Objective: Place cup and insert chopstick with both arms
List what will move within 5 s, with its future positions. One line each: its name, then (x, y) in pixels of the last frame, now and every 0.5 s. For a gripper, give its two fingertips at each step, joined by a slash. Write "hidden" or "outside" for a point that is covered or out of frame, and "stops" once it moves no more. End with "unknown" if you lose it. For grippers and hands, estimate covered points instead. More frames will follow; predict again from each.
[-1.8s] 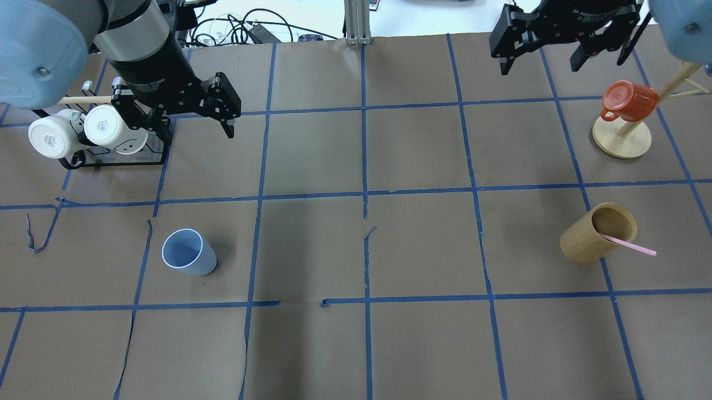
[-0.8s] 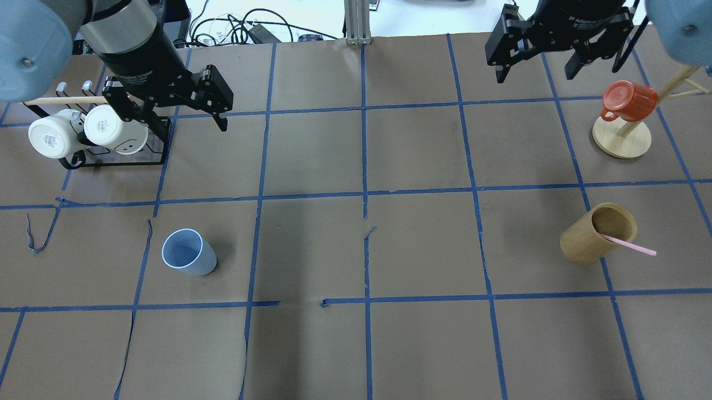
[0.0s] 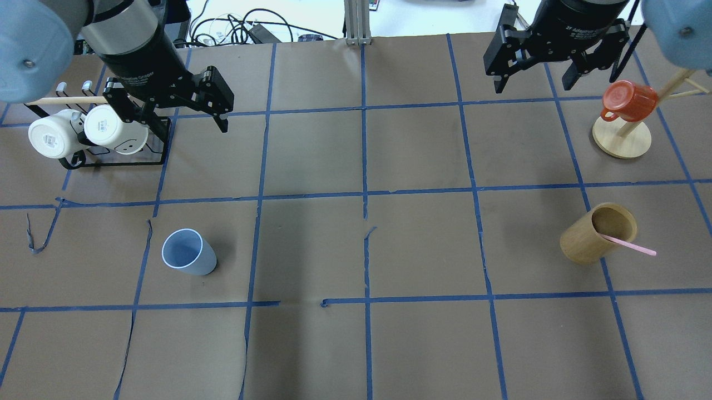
robot's left gripper: (167, 136)/(224, 129) (167, 137)/(224, 131) (167, 137)/(224, 131) (167, 137)/(224, 131) (167, 137)/(223, 131) (167, 137)/(223, 131) (171, 168)/(226, 163) (165, 195)/(214, 196) (181, 234)/(226, 236) (195, 254)/(224, 255) (205, 249)/(207, 249)
robot's right gripper: (499, 87)/(562, 85) (499, 91)/(561, 89) (500, 95)/(561, 93) (501, 97)/(562, 94) (501, 97)/(562, 95) (501, 97)/(562, 95) (502, 97)/(564, 96) (542, 109)/(603, 111) (580, 179)/(638, 187) (595, 230)/(654, 241) (595, 250)/(643, 259)

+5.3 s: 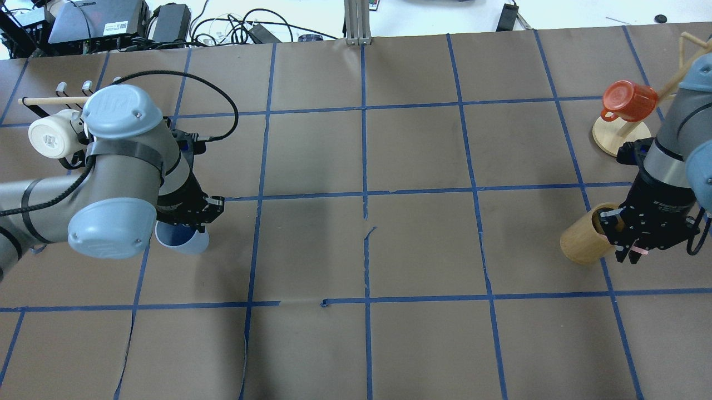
light blue cup: (181, 231) (213, 208) (286, 195) (347, 211) (365, 215) (362, 216) stops
pink chopstick: (615, 241) (620, 233) (633, 212) (650, 191) (626, 173) (587, 144) (514, 140) (426, 168) (365, 201) (355, 204) (351, 211)
robot's left gripper: (200, 229)/(202, 229) (226, 194)/(228, 193) (311, 177)/(313, 176) (367, 200)/(369, 199) (383, 213)/(397, 201) (336, 184)/(370, 153) (218, 171)/(268, 155) (161, 171)/(218, 161) (154, 142)/(212, 134) (162, 137)/(219, 134) (152, 138)/(211, 138)
robot's right gripper: (613, 256)/(635, 259) (630, 251)/(635, 252) (643, 224)/(649, 225) (665, 217)/(671, 218) (636, 193)/(643, 194) (593, 162)/(599, 163) (512, 154)/(517, 156) (406, 193)/(412, 194) (358, 209)/(363, 210) (343, 209)/(348, 211) (343, 220)/(348, 222)

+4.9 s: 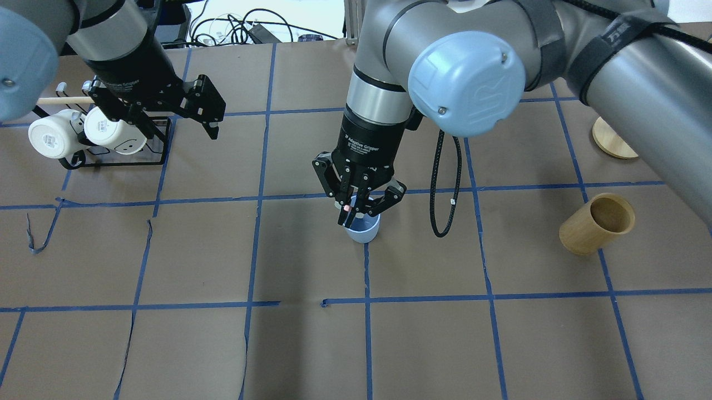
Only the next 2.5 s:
pink chopstick: (352, 212) (349, 210) (350, 219) (351, 222) (355, 230) (355, 230)
robot's left gripper: (154, 135)/(212, 135) (156, 162)/(216, 163) (147, 167)/(209, 164) (139, 169)/(204, 163) (150, 151)/(213, 143) (146, 147)/(210, 140)
robot's right gripper: (344, 221)/(348, 223) (340, 217)/(344, 219) (343, 228)/(347, 230) (339, 217)/(353, 225) (355, 166)/(403, 181) (444, 102)/(503, 100)

